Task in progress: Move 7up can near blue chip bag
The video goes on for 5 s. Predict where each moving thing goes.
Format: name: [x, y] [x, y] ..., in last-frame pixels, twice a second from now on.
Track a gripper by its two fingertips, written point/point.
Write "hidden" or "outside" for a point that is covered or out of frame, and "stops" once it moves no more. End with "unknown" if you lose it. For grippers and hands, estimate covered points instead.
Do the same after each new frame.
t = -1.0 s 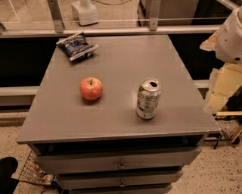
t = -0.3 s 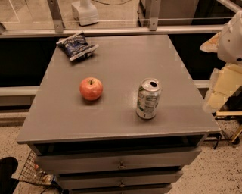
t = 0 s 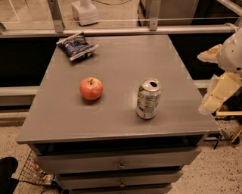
silver and green 7up can: [149, 99] [149, 99] [149, 99] [149, 99] [149, 99] [148, 98] [148, 97] [147, 98] [146, 96] [144, 84] [141, 65]
robot gripper with cream fingers: [198, 57]/[202, 111] [188, 64]/[191, 115] [179, 69]/[180, 119] [170, 72]/[168, 120] [160, 74]/[156, 117] [156, 76]/[152, 110] [152, 79]/[148, 103] [151, 79]/[147, 103] [149, 78]/[146, 101] [148, 67]/[145, 86] [143, 48]/[141, 64]

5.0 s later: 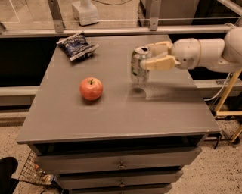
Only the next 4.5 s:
silver and green 7up can: [141, 65] [130, 57] [123, 49] [117, 43] [112, 41] [113, 43] [114, 45] [114, 46] [112, 45] [111, 45]
robot gripper with cream fingers: [143, 48]/[141, 64] [133, 42]/[130, 55] [124, 35]/[121, 47] [118, 29]/[115, 40] [113, 27]/[110, 39] [114, 30]/[111, 42] [115, 33]/[112, 45] [115, 35]/[112, 47] [113, 35]/[110, 47] [112, 36]/[109, 48]

